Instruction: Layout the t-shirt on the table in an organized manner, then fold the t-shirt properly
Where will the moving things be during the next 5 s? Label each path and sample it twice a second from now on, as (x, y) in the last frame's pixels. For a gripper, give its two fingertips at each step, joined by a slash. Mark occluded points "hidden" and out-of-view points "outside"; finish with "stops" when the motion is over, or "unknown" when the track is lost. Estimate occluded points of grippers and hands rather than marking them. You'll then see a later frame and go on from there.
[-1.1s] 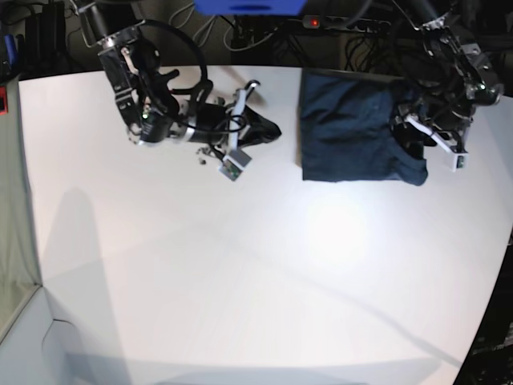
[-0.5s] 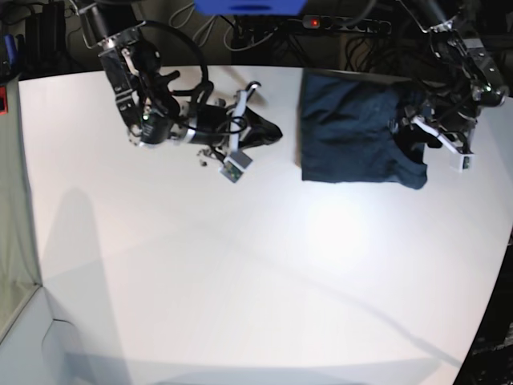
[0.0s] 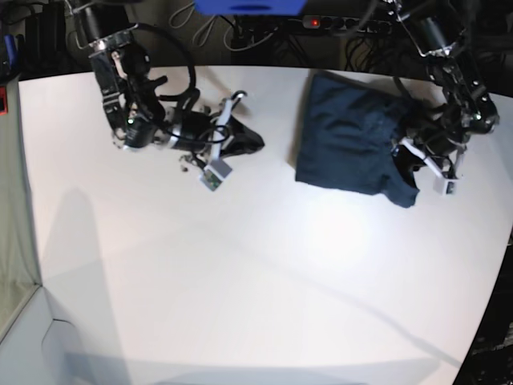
dark blue t-shirt: (358, 138) (316, 150) (286, 150) (255, 149) (249, 149) stops
robot's left gripper: (397, 164)/(391, 164) (327, 195)/(324, 191) (226, 190)/(226, 185) (238, 200)/(238, 195) (231, 276)/(229, 237) (376, 280)/(358, 262) (428, 130)/(428, 130) (410, 22)/(410, 22) (367, 6)/(367, 6) (352, 28)/(352, 28) (360, 31)/(360, 31)
robot's right gripper: (253, 154)/(252, 155) (177, 172)/(176, 172) (114, 166)/(113, 166) (112, 164)/(111, 164) (112, 164)/(111, 164) (109, 154)/(108, 154) (75, 101)/(74, 101) (75, 32)/(74, 32) (138, 8)/(137, 8) (169, 10)/(168, 9) (139, 6)/(139, 6)

